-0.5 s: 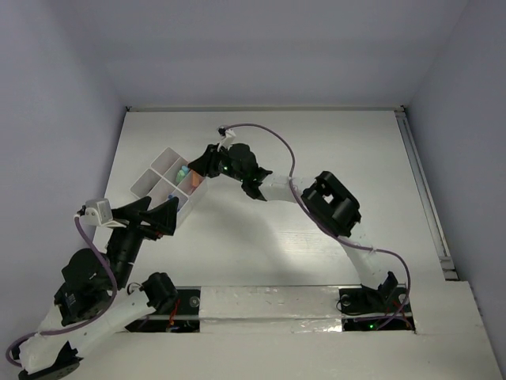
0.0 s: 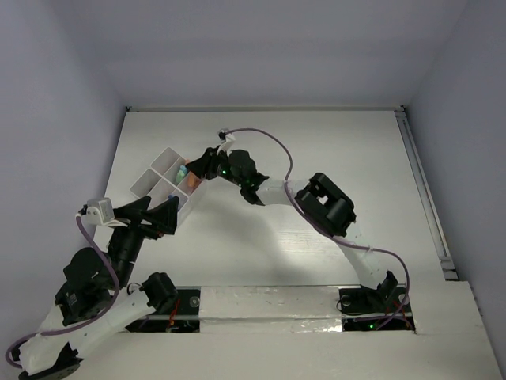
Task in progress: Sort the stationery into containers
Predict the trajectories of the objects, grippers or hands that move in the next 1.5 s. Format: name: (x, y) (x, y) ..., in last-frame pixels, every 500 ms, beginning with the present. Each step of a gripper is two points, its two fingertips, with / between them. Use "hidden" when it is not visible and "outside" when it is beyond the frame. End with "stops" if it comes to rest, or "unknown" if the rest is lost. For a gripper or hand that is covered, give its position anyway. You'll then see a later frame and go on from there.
robot's left gripper: (149, 195)/(177, 196) (152, 192)/(181, 194) (154, 187)/(185, 188) (170, 178)/(201, 182)
robot's right gripper: (187, 164)/(192, 162) (187, 170)/(202, 165) (222, 173)/(239, 167) (333, 163)/(352, 162)

